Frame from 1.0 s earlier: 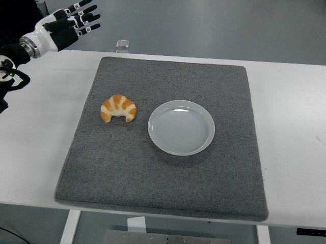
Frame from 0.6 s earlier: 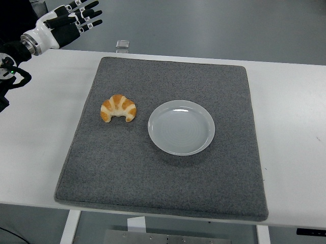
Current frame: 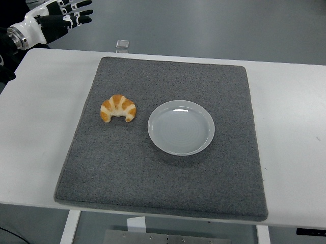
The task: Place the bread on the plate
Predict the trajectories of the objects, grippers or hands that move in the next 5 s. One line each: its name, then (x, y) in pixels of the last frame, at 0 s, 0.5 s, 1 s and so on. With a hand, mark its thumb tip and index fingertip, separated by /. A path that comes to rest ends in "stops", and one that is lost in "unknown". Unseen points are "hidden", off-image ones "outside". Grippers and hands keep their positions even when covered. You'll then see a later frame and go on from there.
croissant: (118, 108) (118, 108) (118, 108) (118, 108) (118, 108) (118, 108) (118, 108) (120, 108) (118, 111) (113, 100) (109, 60)
black and white robot hand: (91, 20)/(88, 0) (90, 44)/(99, 7) (90, 76)/(103, 35) (100, 96)/(114, 56) (114, 114)/(129, 76) (119, 121)/(133, 86) (122, 122)/(133, 89) (124, 123)/(138, 96) (125, 121)/(135, 106) (120, 109)/(131, 96) (116, 70)/(130, 58)

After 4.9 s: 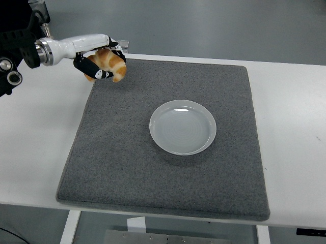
croissant: (105, 65) (124, 37) (163, 34) (176, 58) (173, 100) (176, 113) (177, 119) stops
black and white robot hand: (113, 75)/(126, 62) (132, 49)/(148, 36) (170, 47)/(189, 34) (182, 70)/(201, 58) (178, 109)/(193, 100) (181, 122)/(195, 114) (177, 133)/(201, 113) (178, 133)/(207, 99) (177, 98)/(195, 56) (152, 63)/(157, 28) (115, 37)/(115, 12)

